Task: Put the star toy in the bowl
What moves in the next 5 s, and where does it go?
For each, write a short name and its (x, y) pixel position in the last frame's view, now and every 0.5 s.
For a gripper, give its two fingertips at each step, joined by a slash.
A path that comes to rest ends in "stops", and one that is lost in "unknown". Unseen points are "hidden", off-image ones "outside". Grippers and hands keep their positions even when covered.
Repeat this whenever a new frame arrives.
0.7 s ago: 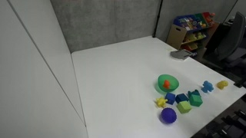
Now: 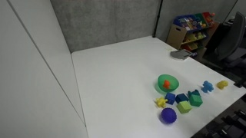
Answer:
gripper: outside outside (230, 52)/(219, 55) (208, 67)/(196, 71) (193, 80)/(183, 86) (190, 83)/(181, 90) (185, 86)/(177, 94) (176, 91)/(170, 100) (170, 92)/(164, 101) (167, 94)/(161, 103) (166, 97)/(160, 105)

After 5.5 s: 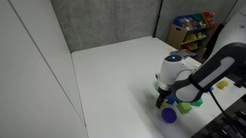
yellow star toy: (161, 102) (161, 102) (161, 102) (161, 102) (159, 97) (161, 84) (167, 76) (169, 79) (170, 83) (171, 85) (171, 85)
gripper: (164, 98)/(159, 107) (164, 98)/(159, 107) (166, 99)/(161, 107) (165, 101)/(162, 106) (162, 97)/(160, 101) (164, 84)/(161, 87) (172, 75)/(169, 78) (176, 79)/(172, 82) (179, 79)/(172, 85) (182, 75)/(173, 80) (195, 69)/(185, 74)

